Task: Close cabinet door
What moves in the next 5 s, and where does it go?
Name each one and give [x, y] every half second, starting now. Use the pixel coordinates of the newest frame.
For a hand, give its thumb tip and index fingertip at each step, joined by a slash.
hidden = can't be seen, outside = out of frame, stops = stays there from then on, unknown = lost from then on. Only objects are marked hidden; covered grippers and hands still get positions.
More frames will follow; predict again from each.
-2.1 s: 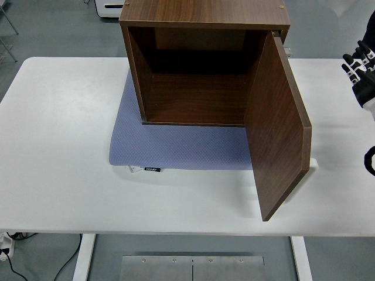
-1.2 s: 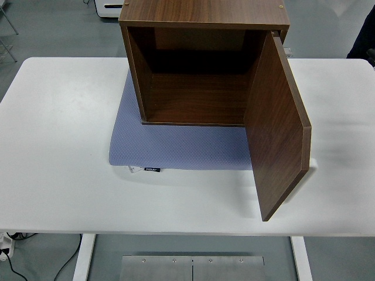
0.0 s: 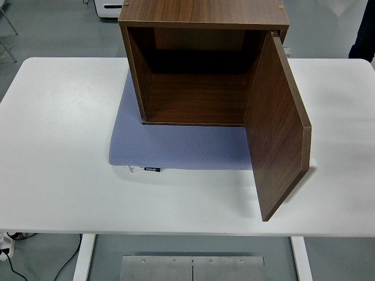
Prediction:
wooden cabinet door with white handle: [277, 126] [277, 126] [277, 126] [277, 126] [277, 126] [277, 126] [277, 126] [277, 126] [273, 126] [263, 125] [243, 121]
black and white robot hand: outside outside outside outside outside [372, 146]/[364, 93] [354, 152]/[340, 99] [329, 157]/[311, 103] [310, 160]/[292, 105] [296, 157]/[278, 102] [280, 157]/[260, 102]

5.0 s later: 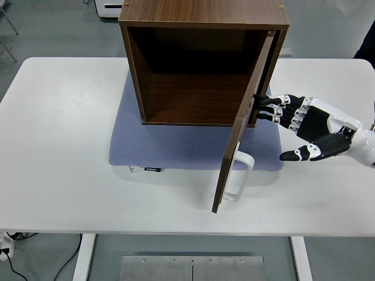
wooden cabinet door with white handle: [243, 121] [225, 112] [214, 102] [207, 94] [205, 90] [204, 83] [204, 77] [204, 74] [203, 72] [207, 72] [207, 73]
black and white robot hand: [280, 157]/[260, 102] [258, 154]/[235, 99] [237, 146]/[217, 94] [221, 139]/[203, 89] [204, 137]/[186, 86] [195, 125]/[182, 79] [188, 115]/[177, 74] [183, 108]/[175, 70] [181, 101]/[175, 67] [216, 107]/[213, 78] [234, 125]/[227, 87]

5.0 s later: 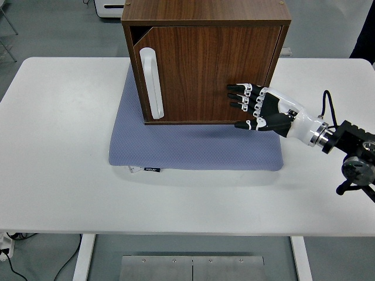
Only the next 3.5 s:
black and white robot hand: [234, 125]/[227, 87] [278, 135]/[269, 97] [300, 107]/[296, 68] [312, 78]/[319, 47] [330, 92]/[323, 53] [331, 90]/[328, 56] [312, 86]/[309, 54] [307, 81]/[304, 52]

